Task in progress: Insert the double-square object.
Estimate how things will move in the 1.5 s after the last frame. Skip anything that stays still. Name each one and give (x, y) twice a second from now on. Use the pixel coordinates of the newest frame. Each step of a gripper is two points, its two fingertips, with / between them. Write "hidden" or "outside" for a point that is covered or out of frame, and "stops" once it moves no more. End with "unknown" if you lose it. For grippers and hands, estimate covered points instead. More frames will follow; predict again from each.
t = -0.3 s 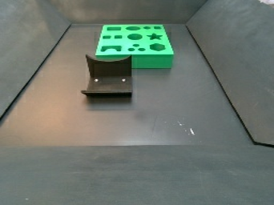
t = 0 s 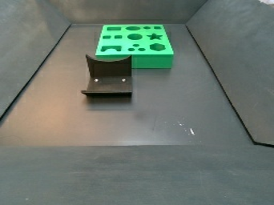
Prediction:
red double-square peg: hidden (126, 6) (123, 12) (118, 18)
robot gripper: outside (113, 3)/(138, 4) (111, 10)/(135, 10) (106, 16)/(129, 17)

